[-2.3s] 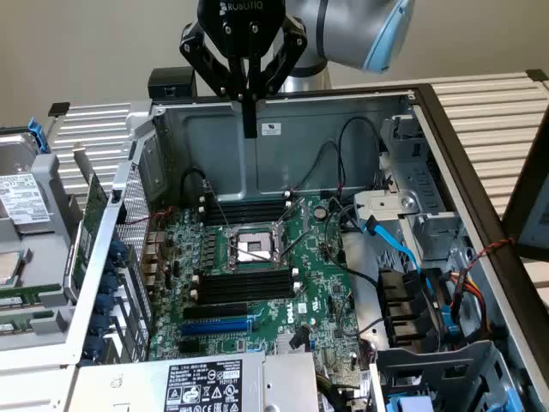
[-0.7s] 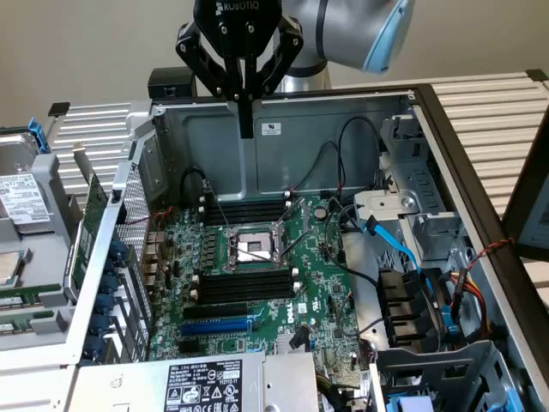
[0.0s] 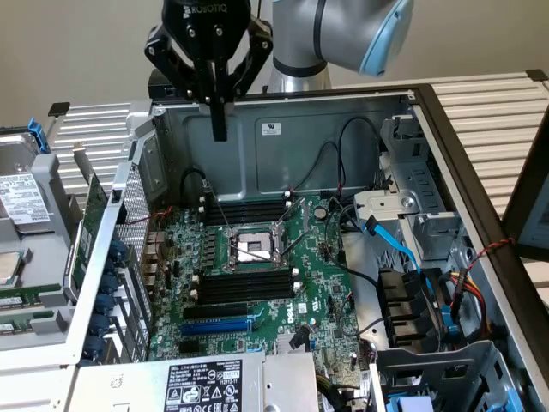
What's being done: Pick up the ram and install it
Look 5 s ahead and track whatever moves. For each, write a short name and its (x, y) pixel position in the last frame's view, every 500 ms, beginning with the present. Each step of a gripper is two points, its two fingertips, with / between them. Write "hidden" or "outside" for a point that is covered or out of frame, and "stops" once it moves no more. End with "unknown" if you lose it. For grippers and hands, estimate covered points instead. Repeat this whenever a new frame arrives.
black Robotiq gripper: (217, 140)/(224, 140) (197, 143)/(204, 143) (176, 145)/(183, 145) (156, 148)/(163, 148) (141, 151)/(148, 151) (125, 153)/(132, 153) (106, 155)/(113, 155) (85, 160)/(92, 160) (65, 166)/(73, 165) (45, 172)/(54, 171) (25, 179)/(34, 178)

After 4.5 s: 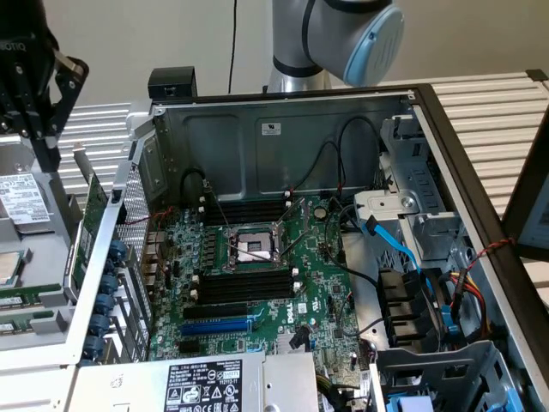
black Robotiq gripper: (45, 172)/(54, 171) (25, 179)/(34, 178) (8, 186)/(15, 185) (1, 190)/(3, 190) outside outside outside outside outside outside outside

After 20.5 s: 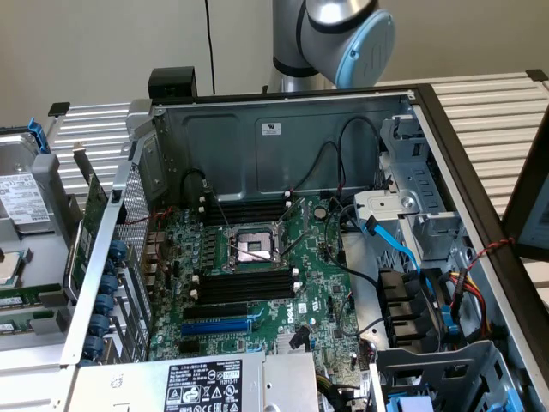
green RAM stick: (15, 324) (15, 324) (15, 324) (15, 324) (15, 324) (15, 324) (15, 324) (15, 324) (15, 324) (14, 320) (11, 310)
black Robotiq gripper: (0, 286)/(1, 260) (0, 294)/(3, 268) (0, 301)/(6, 275) (0, 308)/(8, 282) (3, 313)/(10, 286) (5, 317)/(13, 291) (8, 322)/(15, 296) (11, 325)/(17, 307) (14, 328)/(18, 318) (14, 325)/(16, 320) (8, 313)/(10, 308)

